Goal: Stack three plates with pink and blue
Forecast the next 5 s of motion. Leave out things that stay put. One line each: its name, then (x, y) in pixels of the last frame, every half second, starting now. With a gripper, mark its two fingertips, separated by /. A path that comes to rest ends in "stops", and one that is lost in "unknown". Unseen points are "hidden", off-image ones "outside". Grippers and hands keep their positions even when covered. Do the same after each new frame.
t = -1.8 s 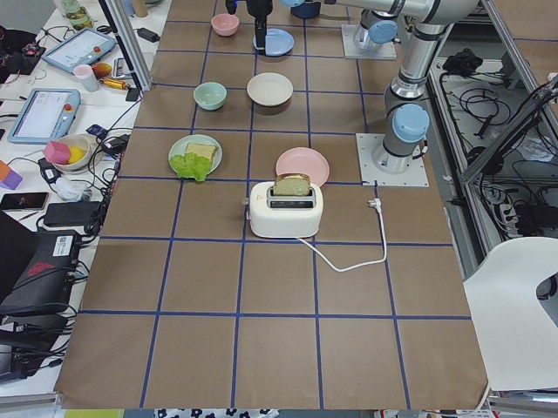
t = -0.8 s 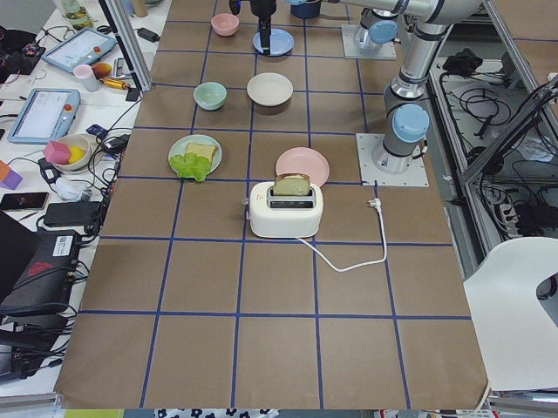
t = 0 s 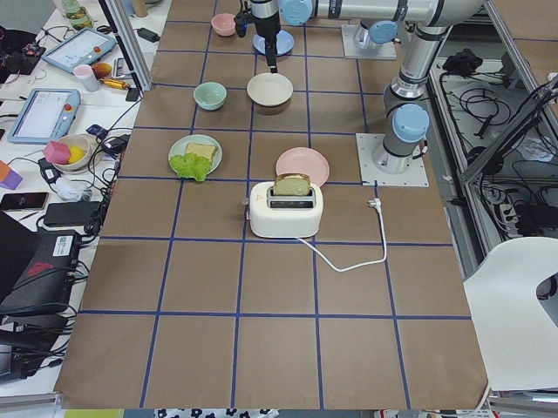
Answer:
pink plate: (303, 167) (303, 167) (303, 167) (303, 167) (304, 167) (306, 166) (300, 152) (284, 124) (267, 96) (268, 89) (270, 83)
robot's left gripper: (275, 75)/(275, 59) (275, 83)/(275, 67) (279, 108)/(278, 93) (295, 141)/(292, 127) (305, 152)/(302, 139) (307, 153)/(306, 146) (303, 141)/(302, 141) (285, 112)/(285, 112) (270, 73)/(270, 73) (271, 62)/(272, 62) (274, 63)/(274, 62)
robot's right gripper: outside (268, 0)/outside (268, 9)/outside (272, 25)/(273, 14) (278, 34)/(279, 23) (279, 38)/(280, 28) (279, 38)/(280, 33) (279, 36)/(279, 35) (279, 31)/(279, 30) (277, 24)/(277, 23) (274, 19)/(274, 18)

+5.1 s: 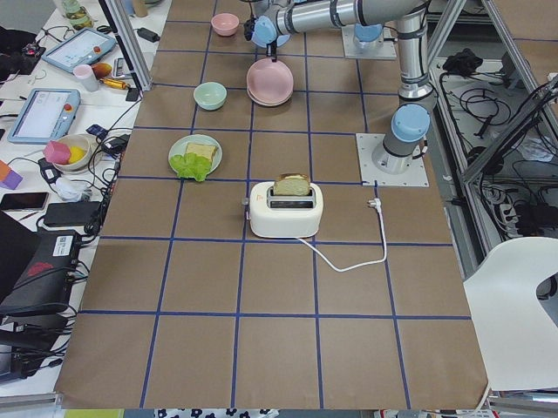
blue plate: (271, 34) (270, 32) (268, 40) (266, 49) (266, 61) (265, 72) (266, 75) (266, 79) (268, 82) stops
robot's left gripper: (275, 62)/(275, 62) (273, 58)/(275, 52) (261, 53)/(263, 36) (268, 51)/(269, 32) (272, 55)/(271, 36) stops
robot's right gripper: (274, 19)/(274, 18) (274, 19)/(274, 19) (273, 22)/(274, 21) (273, 34)/(273, 34) (273, 47)/(273, 47) (274, 59)/(275, 59) (275, 64)/(276, 63) (275, 65)/(276, 64) (269, 66)/(274, 59) (254, 48)/(259, 38) (247, 14)/(251, 3)

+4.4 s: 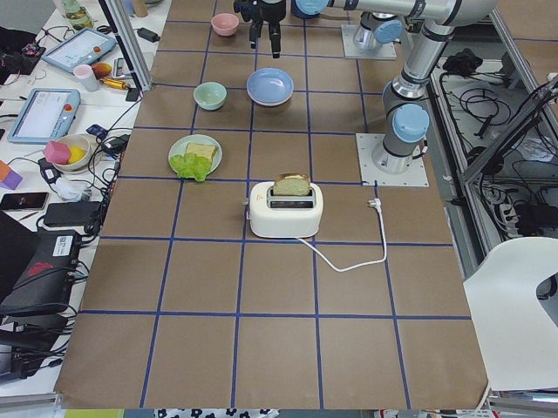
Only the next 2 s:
robot's right gripper: (256, 52)/(261, 42) (248, 20)/(251, 9) outside outside outside

